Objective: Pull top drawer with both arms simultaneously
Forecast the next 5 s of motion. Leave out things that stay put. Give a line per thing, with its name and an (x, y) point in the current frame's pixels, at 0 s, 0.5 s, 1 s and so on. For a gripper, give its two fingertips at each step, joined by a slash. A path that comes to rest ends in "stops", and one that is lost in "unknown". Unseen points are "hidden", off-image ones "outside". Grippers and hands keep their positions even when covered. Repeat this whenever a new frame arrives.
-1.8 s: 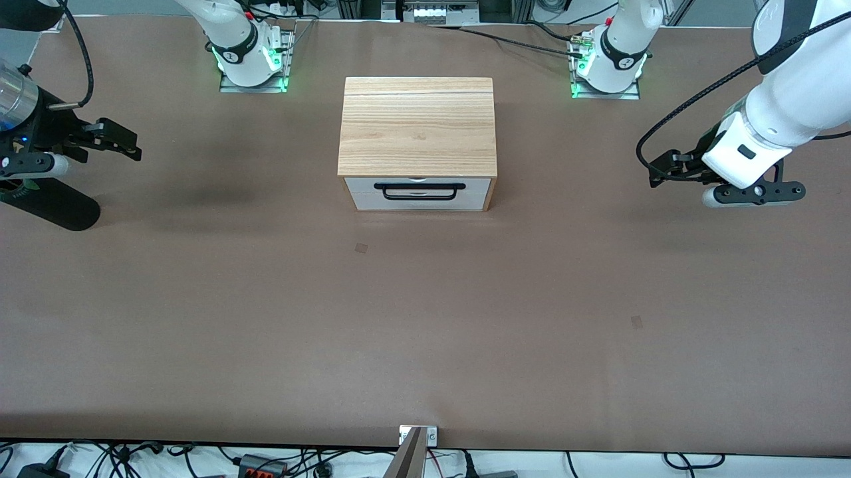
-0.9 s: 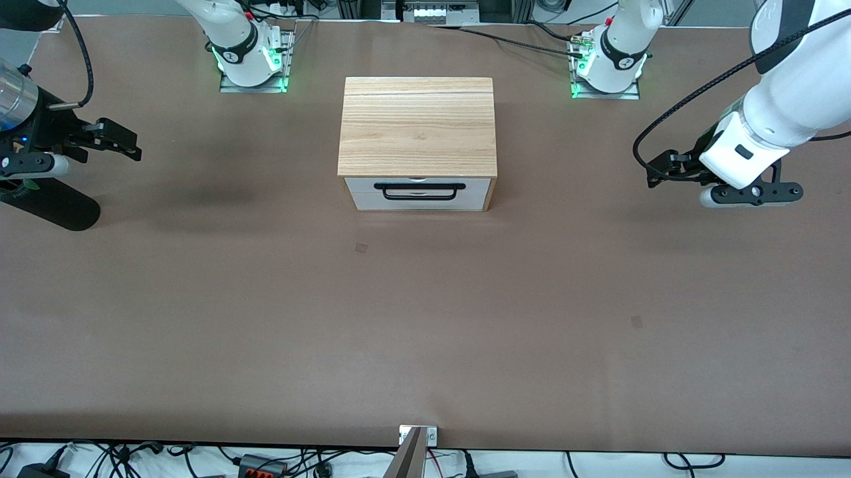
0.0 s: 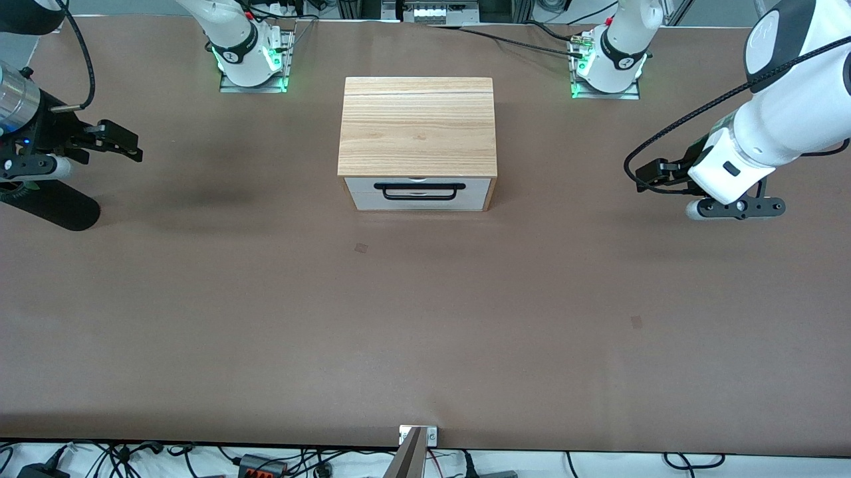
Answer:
robot's left gripper: (639, 187)/(686, 186) (615, 185)/(658, 187) (564, 196)/(596, 209) (534, 203)/(554, 221) (514, 209)/(524, 228) (481, 205)/(487, 220) (466, 200)/(471, 210) (451, 187)/(455, 196) (447, 188)/(450, 193) stops
robot's right gripper: (89, 159)/(138, 157) (110, 168)/(157, 164) (160, 174)/(201, 167) (221, 182)/(250, 174) (284, 222)/(302, 212) (337, 236)/(343, 223) (384, 231)/(383, 218) (393, 215)/(389, 201) (405, 201)/(403, 193) stops

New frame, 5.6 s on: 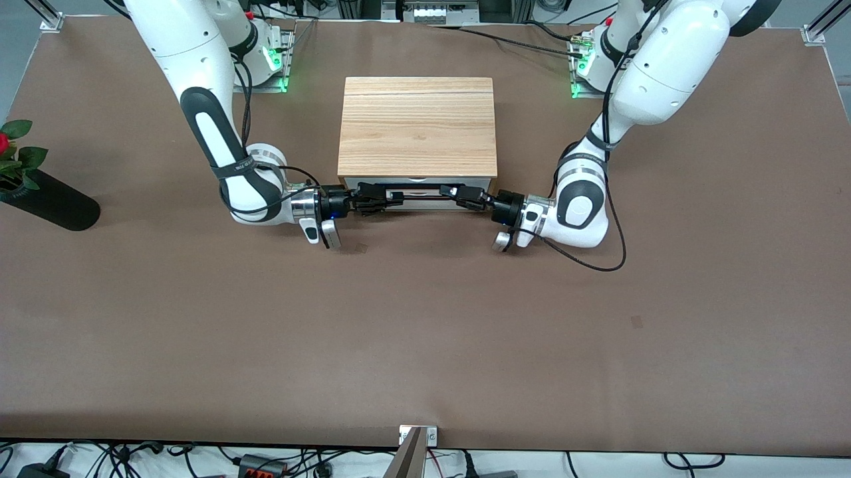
white-fronted wooden drawer with black handle: (418, 151) (418, 151) (418, 156) (419, 174) (420, 185) (420, 195) (420, 198) (420, 202) stops
robot's left gripper: (440, 190)/(440, 192) (438, 191)/(438, 193) (438, 196)/(438, 198) (440, 214)/(441, 216) (441, 229)/(442, 231) (440, 230)/(442, 235) (442, 229)/(443, 238) (444, 232)/(447, 244) (444, 233)/(447, 247) (444, 232)/(446, 247) (454, 239)/(457, 258)
robot's right gripper: (403, 199)/(403, 196) (403, 199)/(403, 196) (403, 205)/(403, 201) (405, 224)/(405, 221) (406, 240)/(407, 237) (407, 245)/(407, 242) (390, 274)/(396, 266) (365, 286)/(376, 273) (343, 287)/(358, 272) (298, 298)/(321, 281) (225, 304)/(257, 282)

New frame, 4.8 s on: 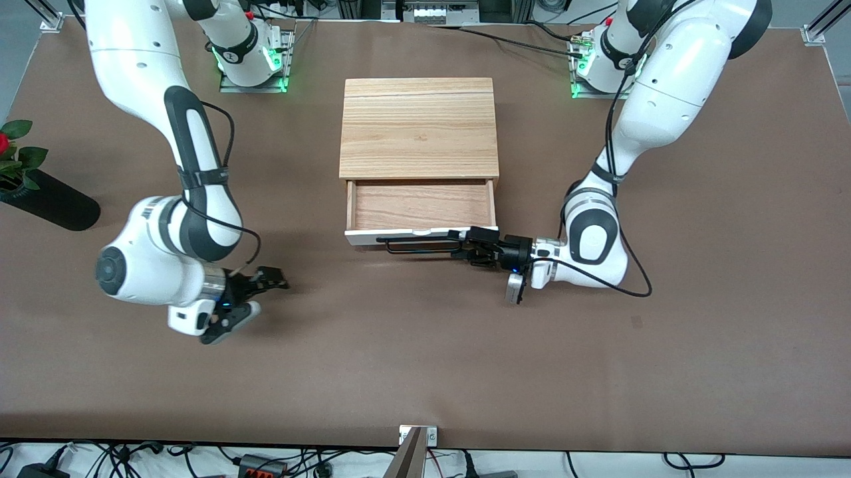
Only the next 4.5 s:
robot's left gripper: (448, 235)/(450, 252) (467, 250)/(474, 271) (520, 271)/(533, 296) (572, 248)/(598, 276) (640, 223)/(681, 247) (661, 214)/(712, 224) (640, 200)/(694, 206) (637, 192)/(688, 199) (643, 175)/(691, 180) (643, 174)/(691, 177)
robot's right gripper: (256, 306)/(285, 285) (166, 281)/(202, 260) (110, 212)/(155, 202) (92, 178)/(142, 177) (83, 185)/(130, 185) (60, 168)/(109, 169) (62, 169)/(112, 170) (67, 167)/(115, 172) stops

